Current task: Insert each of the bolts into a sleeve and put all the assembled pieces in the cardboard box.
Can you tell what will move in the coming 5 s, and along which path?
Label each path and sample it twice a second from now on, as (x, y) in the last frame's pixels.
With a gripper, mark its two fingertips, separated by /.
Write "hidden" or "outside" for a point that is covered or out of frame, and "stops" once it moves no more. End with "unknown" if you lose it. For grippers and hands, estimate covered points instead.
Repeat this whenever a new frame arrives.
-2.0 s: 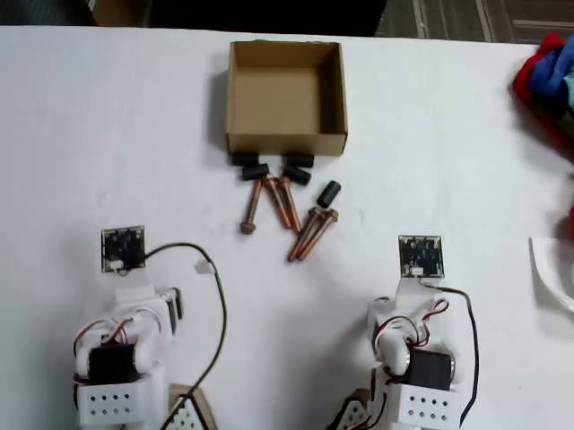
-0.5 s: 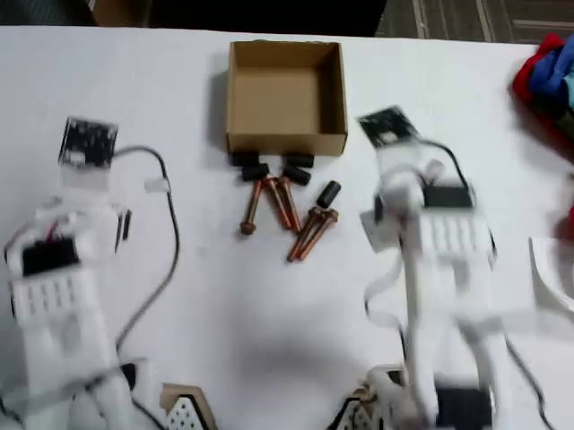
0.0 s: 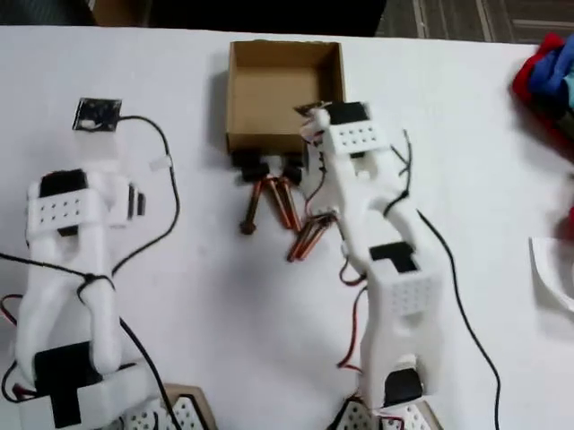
black sleeve: hidden hidden (321, 188) (319, 190) (314, 193) (317, 190) (319, 189) (320, 189) (321, 189) (323, 190) (342, 172)
left gripper: (106, 218)/(120, 218) (123, 218)/(137, 218) (140, 219)/(154, 219) (143, 219)/(158, 219) (143, 219)/(158, 219) (143, 219)/(158, 219) (143, 219)/(158, 219) (143, 219)/(158, 219) (143, 219)/(158, 219) (143, 219)/(158, 219) (150, 222)/(165, 223)
right gripper: (321, 199)/(339, 186) (319, 191)/(340, 186) (316, 183)/(341, 186) (314, 183)/(339, 191) (307, 189)/(332, 192) (311, 193)/(333, 186) (314, 194)/(333, 184) (314, 195)/(332, 183) (315, 195)/(332, 183) (318, 196)/(330, 183) (337, 177)/(348, 166)

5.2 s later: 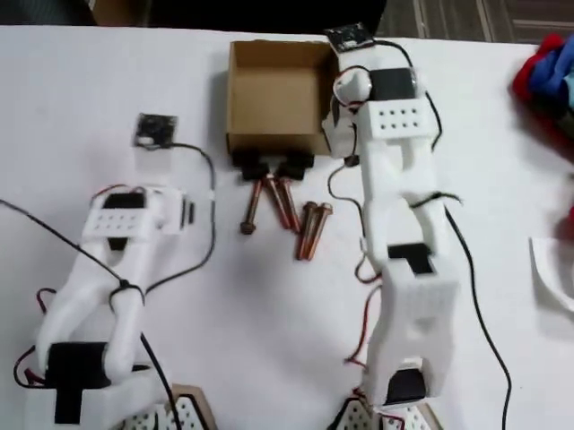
copper bolt: (252, 207) (252, 207) (252, 208) (252, 210) (252, 211) (181, 177) (199, 254) (202, 247) stops
left gripper: (154, 224)/(170, 226) (198, 224)/(217, 228) (227, 224)/(246, 230) (233, 224)/(247, 230) (239, 224)/(248, 231) (156, 181)/(162, 193) (172, 250)/(174, 264) (176, 237)/(178, 254) (178, 218)/(199, 237) (187, 244)/(216, 252) (186, 248)/(218, 247)
right gripper: (349, 165)/(361, 155) (373, 220)/(385, 213) (386, 253)/(399, 249) (384, 254)/(397, 250) (381, 254)/(395, 252) (378, 254)/(392, 251) stops

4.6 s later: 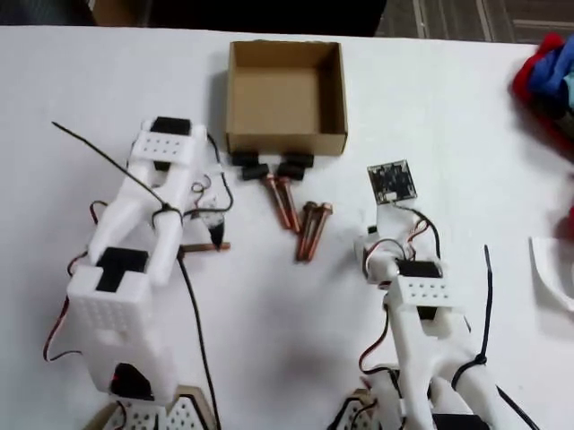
copper bolt: (202, 247) (202, 248) (203, 248) (198, 263) (194, 269) (193, 265) (193, 264) (182, 254) (177, 241) (170, 224) (164, 207)
left gripper: (189, 244)/(219, 250) (185, 249)/(218, 246) (183, 252)/(218, 244) (187, 260)/(219, 261) (185, 261)/(214, 269) (174, 253)/(201, 264) (169, 265)/(195, 276) (170, 254)/(182, 257) (165, 215)/(178, 220) (161, 211)/(174, 215) (157, 207)/(170, 209)

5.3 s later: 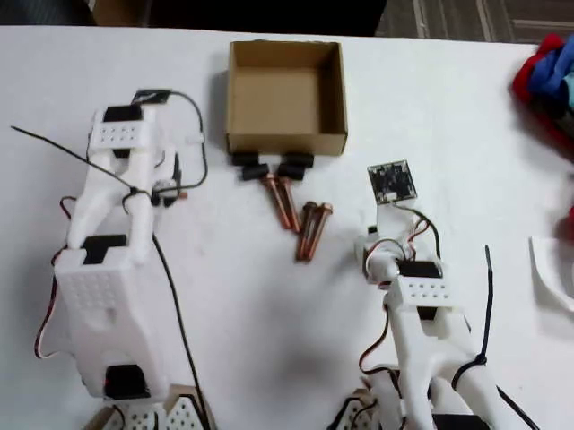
copper bolt: (160, 196) (162, 183) (161, 185) (166, 191) (182, 210) (192, 222) (193, 225) stops
left gripper: (154, 204)/(168, 206) (151, 189)/(184, 175) (154, 196)/(187, 168) (160, 202)/(176, 195) (173, 220)/(184, 225) (182, 225)/(197, 234) (186, 215)/(207, 225) (190, 205)/(218, 216) (189, 207)/(210, 215) (188, 211)/(208, 220) (190, 218)/(212, 227)

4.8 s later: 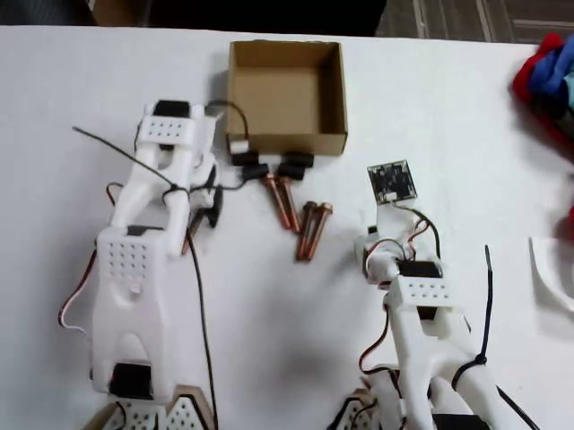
copper bolt: (195, 228) (196, 228) (196, 228) (198, 227) (199, 226) (193, 211) (185, 192) (178, 174) (184, 158) (186, 133) (223, 92)
black sleeve: hidden hidden hidden hidden hidden hidden hidden hidden hidden (303, 176) (301, 143)
left gripper: (188, 217)/(213, 227) (192, 220)/(211, 228) (192, 220)/(212, 228) (194, 220)/(212, 227) (195, 220)/(212, 226) (187, 201)/(204, 205) (177, 177)/(192, 179) (167, 154)/(181, 152) (175, 149)/(191, 147) (178, 131)/(196, 129) (215, 94)/(233, 94)
right gripper: (375, 256)/(388, 254) (375, 256)/(388, 254) (375, 256)/(388, 254) (375, 256)/(388, 254) (375, 256)/(388, 254) (367, 257)/(380, 254) (356, 257)/(370, 254) (346, 258)/(360, 254) (316, 217)/(333, 210) (293, 176)/(311, 169) (291, 145)/(310, 140)

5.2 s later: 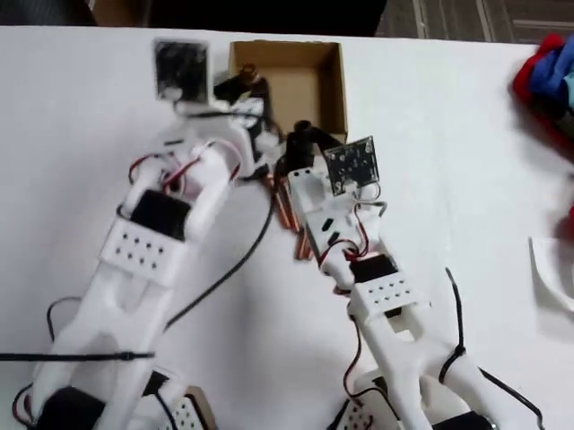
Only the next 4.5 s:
copper bolt: (248, 75) (254, 56) (262, 54) (286, 68) (301, 82) (301, 88) (303, 86) (303, 91) (298, 107) (293, 117)
black sleeve: (303, 132) (294, 120) (295, 127) (296, 136) hidden hidden hidden hidden hidden hidden
left gripper: (241, 79)/(259, 81) (246, 59)/(265, 59) (254, 55)/(273, 58) (276, 68)/(295, 73) (291, 82)/(309, 89) (291, 89)/(309, 96) (293, 88)/(310, 94) (293, 94)/(311, 100) (289, 109)/(306, 116) (284, 119)/(301, 125)
right gripper: (293, 135)/(312, 131) (283, 124)/(301, 116) (284, 130)/(302, 122) (286, 137)/(304, 130) stops

